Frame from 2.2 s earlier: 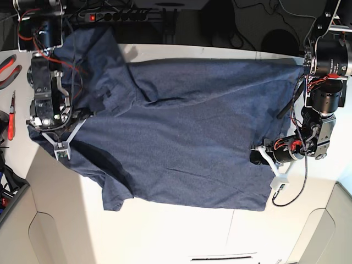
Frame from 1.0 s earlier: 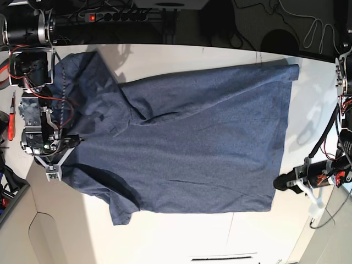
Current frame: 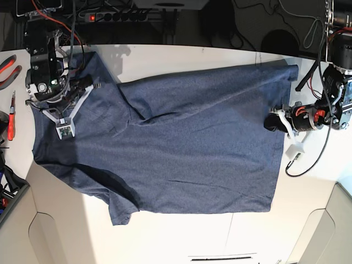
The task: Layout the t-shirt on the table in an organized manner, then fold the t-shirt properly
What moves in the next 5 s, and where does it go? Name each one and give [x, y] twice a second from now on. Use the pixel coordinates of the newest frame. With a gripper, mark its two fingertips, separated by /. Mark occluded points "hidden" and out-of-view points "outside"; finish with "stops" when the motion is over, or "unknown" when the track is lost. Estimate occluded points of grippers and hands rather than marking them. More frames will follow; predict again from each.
blue t-shirt: [170, 138] [166, 147] [164, 157] [173, 166] stops
robot's left gripper: [266, 121]/[265, 121] [253, 124]/[252, 124] [265, 133]/[265, 132] [276, 150]/[276, 150] [276, 150]/[275, 150] [277, 155]/[277, 154] [285, 178]/[282, 179] [286, 176]/[280, 178] stops
robot's right gripper: [68, 107]/[68, 108] [55, 108]/[55, 108] [61, 119]/[60, 119] [87, 136]/[87, 136] [67, 136]/[67, 136] [64, 154]/[64, 154] [76, 160]/[65, 161] [109, 155]/[96, 157] [99, 145]/[89, 144] [108, 138]/[102, 137] [106, 135]/[106, 135]

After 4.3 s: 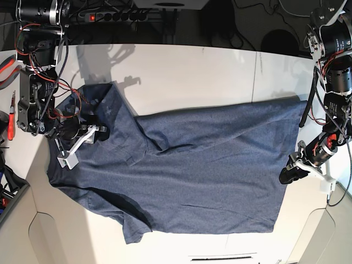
blue t-shirt: [173, 166] [173, 166] [173, 166] [171, 164] [170, 158] [165, 152] stops
robot's left gripper: [286, 175]/[279, 177] [286, 175]/[279, 177] [286, 175]/[279, 177] [286, 175]/[279, 177] [286, 174]/[279, 176] [285, 172]/[278, 173] [284, 169]/[277, 170] stops
robot's right gripper: [106, 136]/[96, 135] [106, 135]/[105, 135] [115, 148]/[114, 148] [156, 105]/[155, 106] [159, 69]/[159, 69] [134, 49]/[133, 49] [119, 39]/[119, 39] [143, 42]/[134, 52] [113, 92]/[113, 92] [93, 66]/[93, 66] [85, 41]/[85, 41]

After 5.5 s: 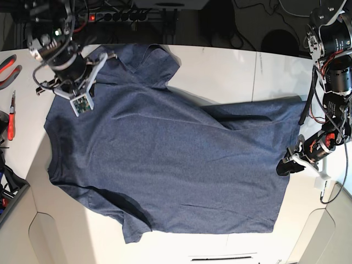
blue t-shirt: [164, 151] [164, 150] [158, 137] [158, 137] [158, 137] [164, 138] [164, 147] [167, 152] [170, 151] [168, 151] [167, 151]
robot's left gripper: [284, 167]/[277, 169] [284, 167]/[277, 168] [282, 152]/[275, 152] [277, 131]/[273, 132] [287, 124]/[286, 124] [292, 155]/[292, 155] [278, 139]/[277, 139] [272, 157]/[272, 157] [280, 165]/[279, 165] stops
robot's right gripper: [90, 96]/[90, 96] [93, 67]/[93, 67] [61, 53]/[61, 53] [60, 52]/[60, 52] [56, 73]/[56, 73] [58, 101]/[58, 101] [74, 102]/[74, 102] [102, 118]/[102, 118] [123, 104]/[123, 104] [84, 110]/[84, 110] [81, 117]/[81, 117]

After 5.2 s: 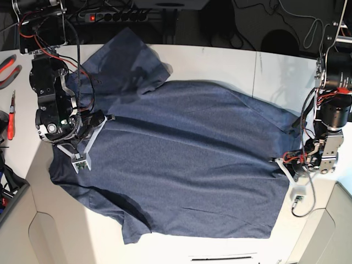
blue t-shirt: [167, 151] [167, 151] [167, 151] [167, 150] [167, 150] [167, 149] [167, 148] [167, 146] [168, 144] [170, 150] [173, 156]
robot's left gripper: [282, 167]/[282, 167] [289, 174]/[287, 174] [304, 144]/[297, 147] [285, 146]/[278, 148] [278, 144]/[271, 147] [298, 148]/[291, 151] [312, 107]/[303, 112] [299, 113]/[290, 116] [307, 117]/[306, 117] [311, 111]/[311, 111] [308, 142]/[307, 143]
robot's right gripper: [82, 133]/[82, 133] [87, 118]/[87, 118] [56, 88]/[42, 90] [61, 78]/[50, 75] [89, 77]/[78, 76] [97, 74]/[96, 74] [98, 68]/[98, 68] [92, 66]/[92, 66] [92, 62]/[92, 62] [87, 61]/[87, 61] [81, 110]/[81, 110]

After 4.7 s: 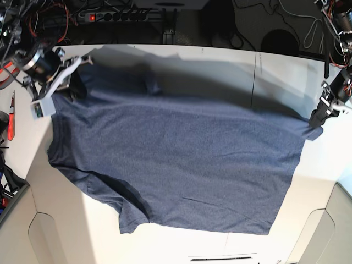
blue t-shirt: [172, 154] [173, 158] [175, 162] stops
robot's left gripper: [312, 122]/[312, 122] [299, 145]/[298, 145] [301, 146]/[301, 146] [305, 144]/[305, 145] [306, 143]/[305, 144] [310, 144]/[303, 147] [313, 146]/[306, 149] [316, 156]/[308, 158] [298, 156]/[292, 156] [297, 158]/[293, 158] [295, 156]/[294, 156]
robot's right gripper: [80, 96]/[80, 96] [84, 119]/[83, 119] [92, 148]/[92, 148] [90, 152]/[89, 152] [90, 153]/[87, 154] [94, 154]/[81, 155] [94, 154]/[81, 155] [94, 154]/[81, 155] [88, 155]/[88, 155] [88, 155]/[88, 155] [88, 151]/[88, 151]

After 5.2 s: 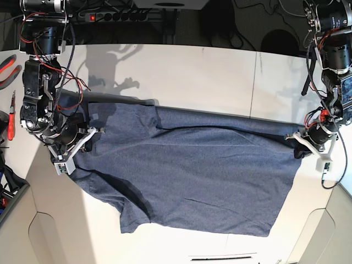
blue t-shirt: [176, 164] [178, 164] [179, 164] [183, 149] [186, 138] [189, 128] [190, 125] [185, 121] stops
robot's left gripper: [292, 153]/[292, 153] [278, 153]/[278, 153] [284, 138]/[283, 138] [287, 119]/[287, 119] [294, 97]/[294, 97] [296, 90]/[295, 90] [292, 89]/[291, 89] [291, 113]/[291, 113] [297, 128]/[290, 126] stops
robot's right gripper: [87, 148]/[86, 148] [84, 132]/[83, 132] [85, 126]/[84, 126] [87, 109]/[87, 109] [79, 93]/[79, 93] [80, 87]/[79, 87] [80, 82]/[80, 82] [78, 109]/[71, 111] [90, 136]/[74, 142] [106, 138]/[92, 148] [101, 145]/[87, 155]

